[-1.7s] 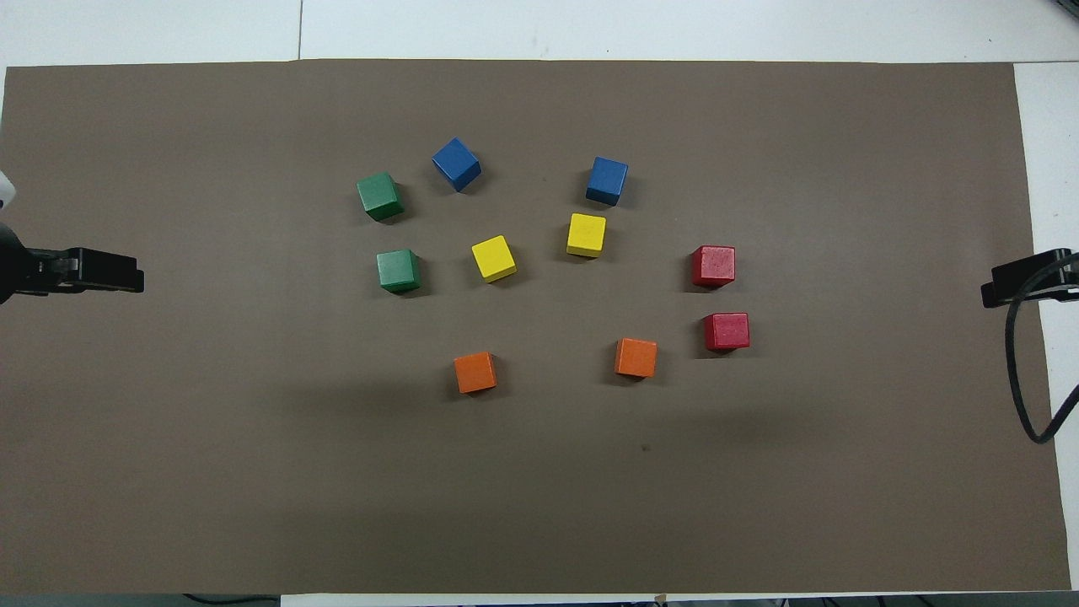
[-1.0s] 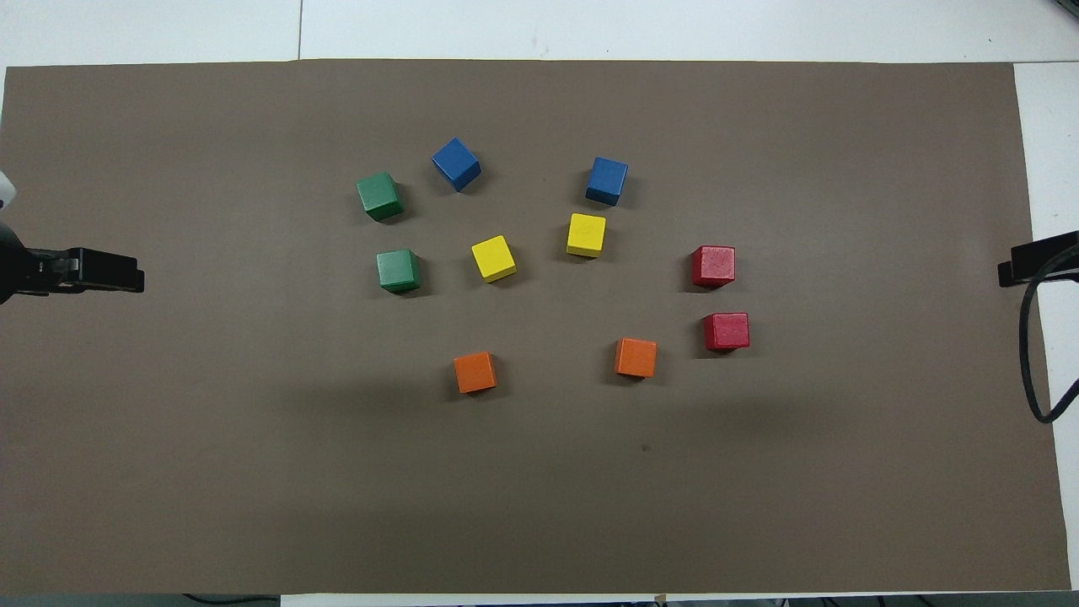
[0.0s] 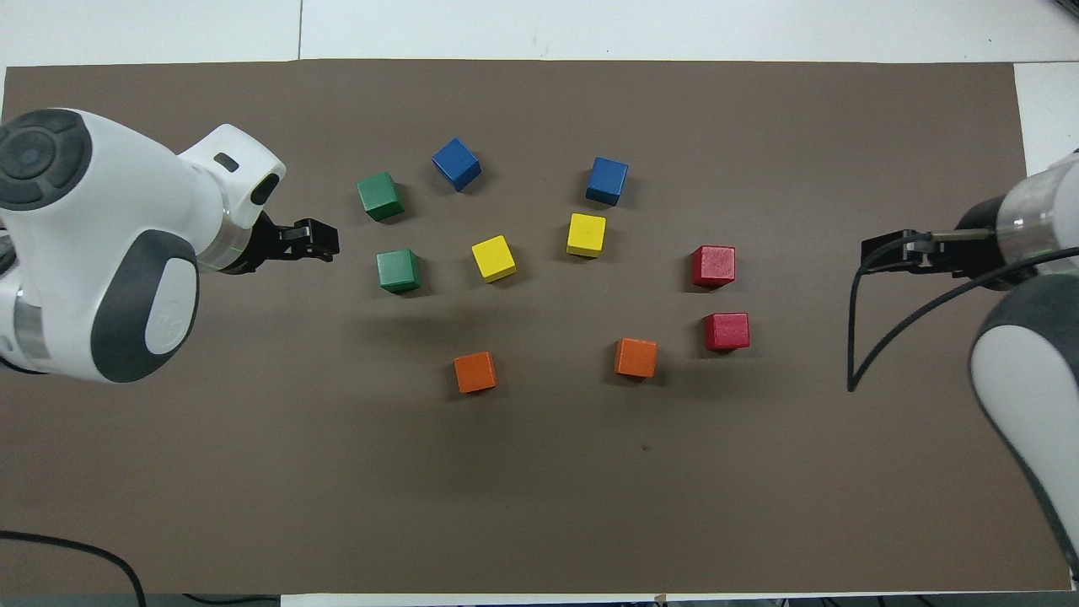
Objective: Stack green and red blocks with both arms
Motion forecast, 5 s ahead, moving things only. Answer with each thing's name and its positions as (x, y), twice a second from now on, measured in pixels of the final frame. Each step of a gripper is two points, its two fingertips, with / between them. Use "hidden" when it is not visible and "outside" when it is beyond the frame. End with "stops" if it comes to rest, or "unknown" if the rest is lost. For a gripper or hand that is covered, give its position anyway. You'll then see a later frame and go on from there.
green block: (398, 271) (398, 271) (398, 271) (398, 271) (399, 273) (401, 273) (345, 256) (209, 272) (117, 287) (133, 285) (137, 281)
red block: (727, 330) (727, 330) (727, 330) (727, 330) (726, 330) (756, 309) (851, 275) (863, 274) (859, 279) (854, 279) hidden
robot's left gripper: (318, 252)/(246, 263) (393, 230)/(332, 245) (416, 229)/(358, 245) (426, 247)/(370, 265) (427, 249)/(374, 268) (418, 258)/(386, 268) (377, 244)/(344, 253) (166, 260)/(128, 260) (140, 283)/(106, 283) (154, 276)/(121, 277) (161, 274)/(117, 275)
robot's right gripper: (962, 266)/(876, 263) (853, 299)/(782, 295) (787, 303)/(722, 296) (766, 324)/(705, 319) (758, 333)/(699, 328) (755, 322)/(720, 319) (885, 269)/(847, 270) (892, 268)/(856, 269) (876, 278)/(842, 279) (875, 277)/(840, 278) (901, 246)/(835, 251)

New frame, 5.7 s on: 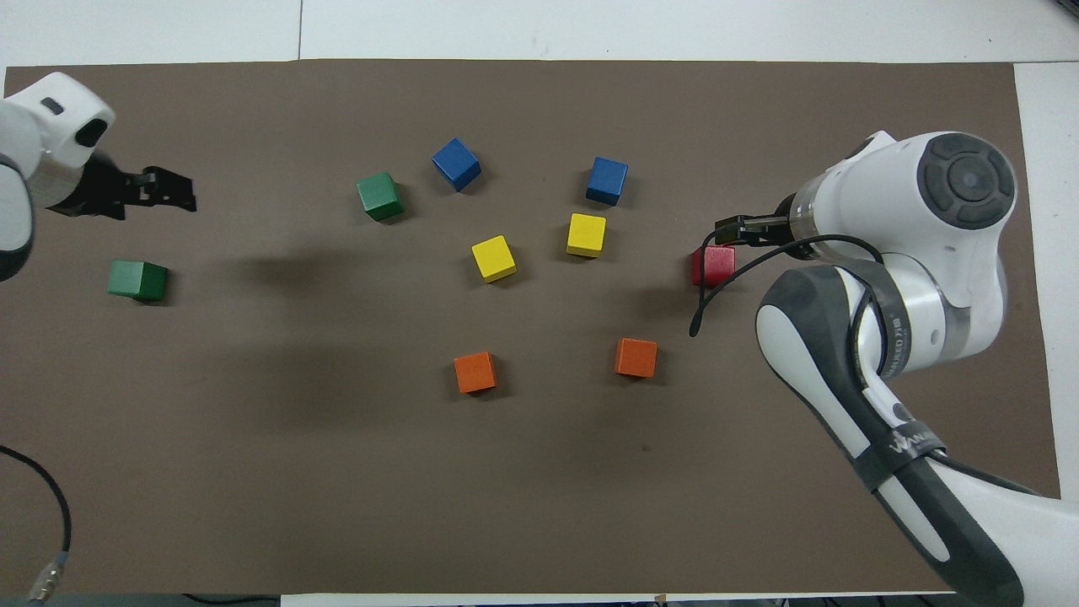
green block: (381, 197) (381, 197) (381, 197) (381, 197) (381, 197) (381, 200) (380, 203) (250, 216) (129, 243) (105, 267) (111, 275)
red block: (713, 266) (713, 266) (713, 266) (715, 266) (743, 265) (844, 264) (881, 269) stops
robot's left gripper: (189, 201)/(122, 210) (372, 183)/(314, 208) (379, 165)/(328, 195) (389, 162)/(339, 192) (397, 164)/(347, 191) (401, 177)/(355, 200) (396, 187)/(366, 200) (293, 190)/(256, 198) (131, 244)/(91, 241) (138, 267)/(101, 259) (142, 276)/(107, 269)
robot's right gripper: (792, 236)/(727, 236) (759, 249)/(698, 245) (755, 257)/(695, 253) (747, 266)/(691, 263) (748, 272)/(714, 269) (888, 260)/(849, 259) (897, 269)/(860, 267) (912, 276)/(875, 274) (901, 277)/(865, 275) (897, 277)/(861, 276) (891, 276)/(855, 276)

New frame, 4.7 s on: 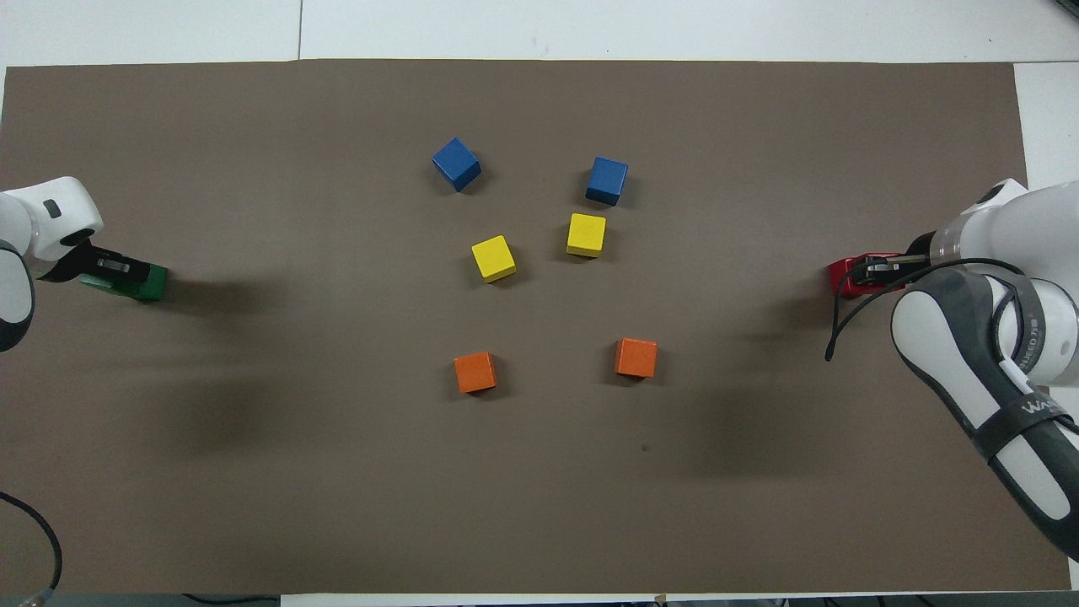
robot's left gripper: (140, 271)/(103, 263) (142, 274)/(107, 268) (141, 271)/(105, 264) (133, 268)/(98, 262) (136, 267)/(99, 260) (148, 274)/(88, 262) (95, 237)/(27, 226) (81, 218)/outside (73, 268)/outside (87, 276)/outside (100, 301)/(11, 309)
robot's right gripper: (893, 276)/(857, 276) (891, 276)/(855, 276) (906, 274)/(847, 275) (926, 256)/(861, 257) (1007, 242)/(924, 245) (1055, 264)/(966, 266) (1051, 262)/(962, 264) (1014, 249)/(923, 260) (936, 259)/(848, 274) (1009, 258)/(918, 260) (1028, 259)/(936, 258)

